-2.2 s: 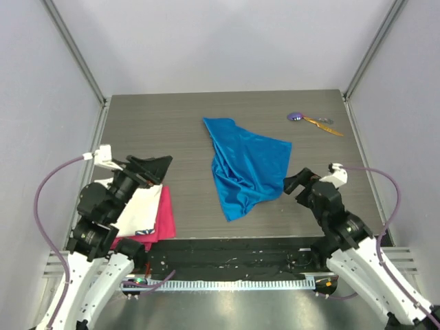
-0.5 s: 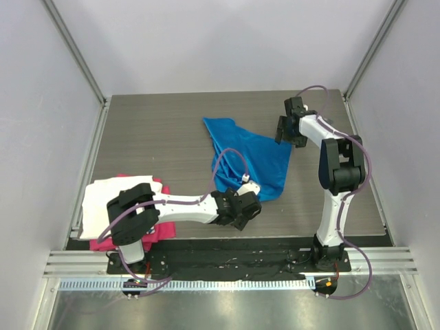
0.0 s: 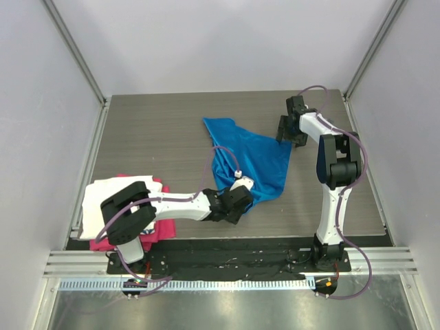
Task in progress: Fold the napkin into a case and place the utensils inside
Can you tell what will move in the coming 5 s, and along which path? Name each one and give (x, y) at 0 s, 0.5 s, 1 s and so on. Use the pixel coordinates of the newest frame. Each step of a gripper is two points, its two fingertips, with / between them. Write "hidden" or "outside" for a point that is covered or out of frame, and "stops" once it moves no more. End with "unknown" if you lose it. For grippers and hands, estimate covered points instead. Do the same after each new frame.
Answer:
blue napkin: (247, 166) (248, 164) (267, 164) (291, 169) (284, 175) (235, 168) (224, 165) (236, 167) (253, 169) stops
robot's left gripper: (228, 211)/(236, 215) (228, 213)/(228, 213) (233, 162)/(233, 162) (231, 159)/(231, 159) (206, 155)/(206, 155) (169, 181)/(172, 179) (171, 170)/(184, 163) (206, 178)/(215, 174) (230, 196)/(244, 194) (219, 143)/(236, 143) (216, 150)/(230, 151)
robot's right gripper: (280, 143)/(296, 146) (285, 143)/(288, 144) (305, 112)/(305, 112) (385, 108)/(385, 108) (295, 81)/(295, 81) (227, 116)/(239, 118) (245, 132)/(259, 135) (245, 162)/(257, 165) (282, 168)/(296, 173) (271, 167)/(284, 170) (267, 170)/(278, 173)

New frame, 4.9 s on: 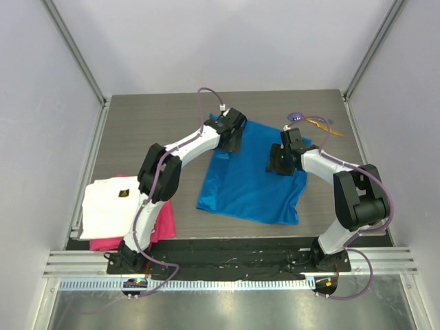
blue napkin: (254, 171) (250, 168) (250, 166) (252, 166) (252, 166) (252, 166) (249, 166) (247, 168) (245, 170) stops
robot's left gripper: (217, 149)/(234, 151) (193, 144)/(203, 145) (179, 136)/(192, 133) (211, 173)/(221, 171) (212, 177)/(222, 175) (222, 170)/(232, 168) (221, 178)/(230, 175) (216, 183)/(225, 180) (214, 184)/(224, 181) (213, 185)/(223, 182) (210, 187)/(219, 185)
robot's right gripper: (267, 170)/(278, 173) (270, 168)/(279, 171) (270, 166)/(279, 169) (267, 138)/(279, 141) (294, 138)/(311, 145) (295, 133)/(308, 143) (293, 129)/(300, 134) (272, 132)/(272, 132) (285, 134)/(290, 136) (278, 121)/(287, 133) (280, 119)/(287, 131)

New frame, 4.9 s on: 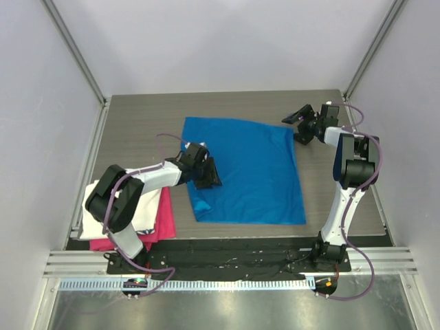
blue napkin: (243, 171) (241, 172) (239, 172) (239, 172) (238, 170) (239, 165) (236, 169) (234, 172) (236, 169) (238, 165) (238, 165)
robot's left gripper: (211, 187)/(220, 184) (209, 188)/(218, 186) (209, 189)/(217, 186) (209, 189)/(217, 187) (209, 190)/(217, 187) (207, 191)/(214, 188) (196, 171)/(206, 167) (182, 145)/(188, 141) (191, 145)/(196, 142) (204, 134)/(212, 129) (206, 149)/(219, 147)
robot's right gripper: (282, 121)/(290, 135) (281, 107)/(281, 108) (280, 110)/(287, 120) (279, 121)/(285, 129) (274, 116)/(275, 119) (267, 96)/(267, 96) (277, 117)/(287, 121) (266, 116)/(276, 119) (268, 132)/(272, 134) (285, 121)/(290, 122) (269, 129)/(281, 133)

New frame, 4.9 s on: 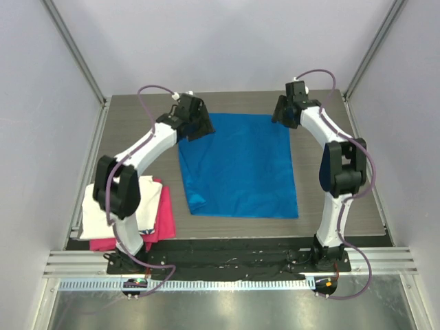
robot's left gripper: (202, 136)/(215, 131) (205, 187)/(214, 188) (203, 193)/(210, 195) (202, 199)/(208, 200) (202, 197)/(202, 197) (163, 200)/(177, 194) (203, 175)/(216, 173) (214, 183)/(226, 180) (213, 181)/(228, 178) (190, 186)/(206, 182) (183, 187)/(199, 182)
robot's right gripper: (274, 122)/(285, 125) (270, 164)/(282, 167) (272, 173)/(282, 176) (271, 173)/(281, 176) (279, 183)/(282, 184) (287, 181)/(291, 183) (274, 171)/(283, 174) (287, 167)/(295, 169) (298, 165)/(314, 172) (311, 201)/(316, 205) (306, 206)/(313, 211)

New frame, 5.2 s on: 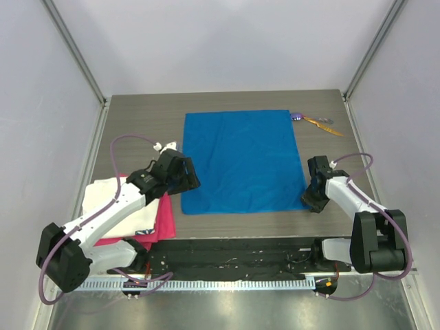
blue napkin: (243, 163) (242, 162) (242, 162) (245, 163) (253, 167) (261, 170) (251, 190) (248, 186) (245, 175) stops
robot's left gripper: (183, 187)/(199, 182) (169, 202)/(184, 196) (174, 208)/(184, 204) (179, 213)/(188, 209) (187, 206)/(187, 206) (180, 155)/(180, 155) (152, 149)/(152, 149) (177, 118)/(177, 118) (188, 126)/(189, 126) (188, 140)/(188, 140) (191, 185)/(191, 185)
robot's right gripper: (305, 205)/(312, 211) (307, 205)/(308, 206) (307, 204)/(307, 204) (306, 204)/(306, 205) (303, 196)/(304, 196) (330, 144)/(331, 144) (366, 151)/(367, 151) (314, 121)/(314, 122) (296, 118)/(297, 118) (302, 134)/(303, 134) (305, 182)/(305, 182)

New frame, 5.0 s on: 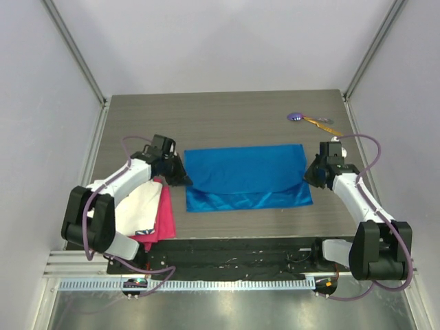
blue napkin: (246, 177) (247, 180) (247, 180) (246, 177) (247, 171) (246, 167) (245, 170) (244, 167) (243, 165) (242, 163) (241, 153)
robot's left gripper: (191, 182)/(191, 182) (188, 186)/(188, 186) (186, 200)/(186, 200) (186, 199)/(186, 199) (190, 186)/(190, 186) (184, 170)/(184, 170) (184, 190)/(184, 190) (182, 181)/(182, 181) (182, 186)/(182, 186) (183, 155)/(183, 155) (184, 106)/(184, 106)
robot's right gripper: (305, 179)/(306, 180) (310, 186)/(311, 187) (309, 198)/(310, 198) (308, 196)/(309, 197) (304, 187)/(304, 188) (310, 181)/(311, 182) (307, 196)/(307, 196) (307, 185)/(308, 186) (304, 187)/(305, 188) (308, 162)/(309, 162) (303, 107)/(304, 107)

